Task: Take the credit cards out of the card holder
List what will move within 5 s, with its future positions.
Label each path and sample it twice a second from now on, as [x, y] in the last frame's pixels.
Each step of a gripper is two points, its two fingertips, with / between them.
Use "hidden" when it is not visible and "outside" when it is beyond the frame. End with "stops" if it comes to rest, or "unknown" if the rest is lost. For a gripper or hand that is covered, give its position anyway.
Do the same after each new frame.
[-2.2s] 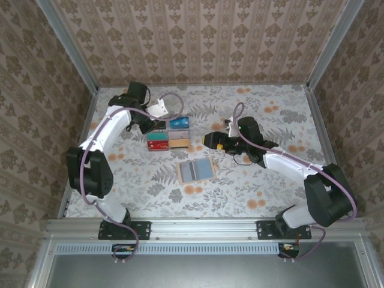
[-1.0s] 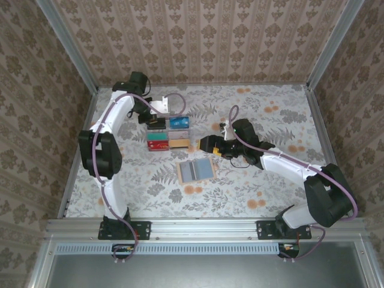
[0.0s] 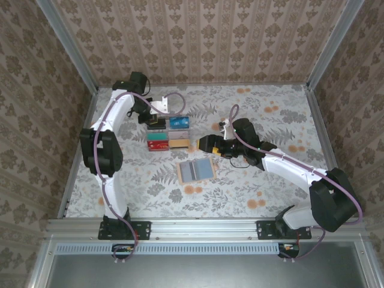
robot's left gripper: [156, 121]/[156, 122] [156, 119]/[156, 123] [154, 105]/[157, 112] [144, 114]/[158, 121] [134, 133]/[151, 130] [167, 161]/[177, 157] [181, 169]/[187, 166] [186, 167]/[191, 164] [194, 164]/[198, 161] [203, 165]/[209, 162] [182, 163]/[187, 160]
robot's right gripper: [197, 146]/[210, 151] [197, 146]/[210, 151] [189, 157]/[205, 157] [187, 174]/[203, 169] [193, 174]/[204, 170] [196, 172]/[204, 170] [199, 171]/[204, 170] [198, 171]/[204, 170] [204, 164]/[212, 163] [215, 158]/[223, 158] [193, 165]/[199, 165]

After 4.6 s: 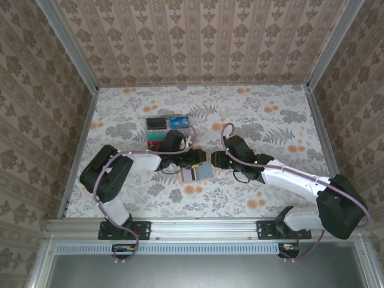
pale pink card with black stripe: [188, 172] [189, 172] [189, 172] [189, 172] [191, 172] [192, 171] [193, 171] [193, 171] [194, 170] [193, 155] [193, 140]
robot's left gripper: [201, 164]/[207, 160] [178, 167]/[183, 165] [178, 173]/[182, 172] [180, 174]/[183, 172] [180, 174]/[183, 172] [178, 173]/[181, 172] [183, 167]/[186, 166] [186, 172]/[187, 172] [186, 172]/[187, 172] [176, 156]/[184, 151] [184, 138]/[190, 132]
robot's right gripper: [213, 158]/[222, 158] [191, 166]/[197, 166] [192, 167]/[196, 168] [192, 169]/[196, 170] [194, 169]/[195, 169] [199, 168]/[199, 168] [198, 168]/[199, 168] [196, 168]/[199, 169] [196, 167]/[196, 167] [202, 151]/[203, 151] [197, 131]/[197, 131]

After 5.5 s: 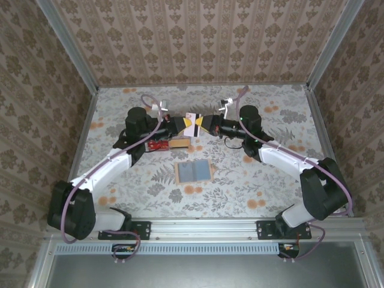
pale pink card with black stripe: [193, 125] [184, 122] [180, 122] [179, 127] [179, 131] [179, 133] stops
robot's left gripper: [190, 124]/[190, 124] [180, 122]/[180, 122] [181, 122]/[181, 123] [179, 128]/[179, 129] [179, 134]/[179, 134] [180, 131]/[180, 132] [181, 127]/[181, 132] [171, 114]/[174, 120] [137, 129]/[153, 132] [132, 134]/[151, 130] [148, 153]/[160, 147]
robot's right gripper: [196, 123]/[196, 123] [202, 130]/[211, 136] [215, 131]/[229, 137] [217, 133]/[231, 139] [216, 134]/[230, 141] [216, 134]/[230, 141] [216, 134]/[230, 142] [200, 158]/[217, 157] [186, 176]/[202, 170] [191, 176]/[204, 172] [194, 175]/[204, 172]

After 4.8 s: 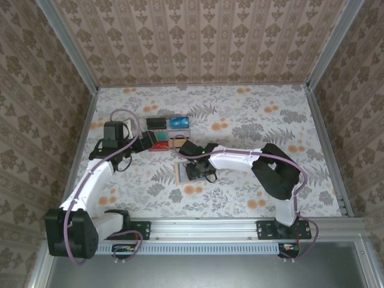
white card with black stripe: [187, 172] [187, 172] [187, 172] [190, 173] [190, 173] [190, 173] [190, 173] [191, 172] [191, 172] [193, 172] [194, 171]
robot's left gripper: [137, 144]/[153, 138] [170, 164]/[179, 160] [185, 164]/[192, 161] [192, 164]/[198, 161] [205, 161]/[210, 158] [175, 159]/[181, 155] [167, 164]/[174, 159] [179, 168]/[184, 165] [184, 167]/[189, 164] [186, 166]/[192, 163] [191, 165]/[195, 163]
robot's right gripper: [193, 175]/[204, 172] [196, 174]/[204, 172] [197, 173]/[204, 172] [199, 169]/[209, 167] [213, 159]/[224, 158] [193, 163]/[204, 161] [193, 176]/[205, 172] [195, 175]/[204, 173] stops

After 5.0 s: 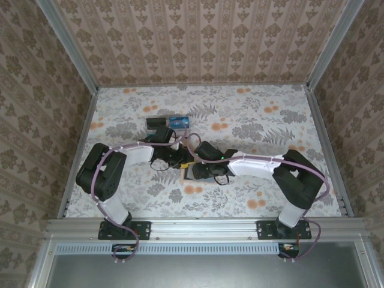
white card with black stripe: [194, 171] [201, 172] [205, 172] [204, 172] [204, 172] [203, 172] [203, 172] [202, 171] [201, 171] [199, 170] [192, 161]
robot's left gripper: [191, 165]/[195, 163] [197, 163]/[201, 160] [204, 162]/[208, 159] [195, 164]/[199, 162] [196, 168]/[200, 166] [198, 168]/[201, 166] [192, 168]/[196, 166] [194, 170]/[197, 168] [195, 168]/[198, 166] [195, 168]/[195, 168] [184, 161]/[185, 161]
robot's right gripper: [196, 173]/[206, 171] [204, 162]/[216, 159] [223, 158]/[235, 159] [204, 166]/[210, 166] [205, 171]/[209, 172] [204, 172]/[208, 172] [205, 171]/[209, 172] [203, 171]/[206, 172] stops

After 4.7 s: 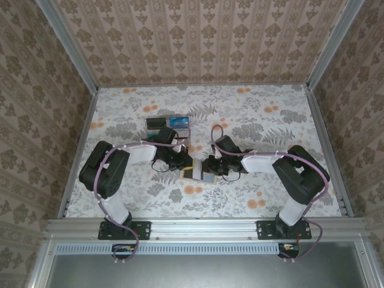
white card with black stripe: [199, 169] [187, 155] [183, 141] [182, 136] [180, 133] [178, 131] [177, 128] [177, 128] [178, 130] [178, 135] [178, 136]
robot's left gripper: [193, 168]/[193, 168] [180, 153]/[180, 153] [177, 137]/[177, 137] [175, 135]/[175, 135] [157, 149]/[164, 141] [140, 159]/[154, 148] [141, 160]/[155, 149] [142, 161]/[156, 150] [143, 161]/[157, 150] stops
robot's right gripper: [202, 170]/[206, 171] [197, 162]/[206, 165] [184, 139]/[190, 145] [185, 138]/[187, 140] [191, 139]/[191, 139] [184, 125]/[185, 125] [181, 131]/[181, 130] [181, 131]/[181, 130] [183, 131]/[183, 131] [183, 136]/[183, 133] [181, 131]/[182, 125]

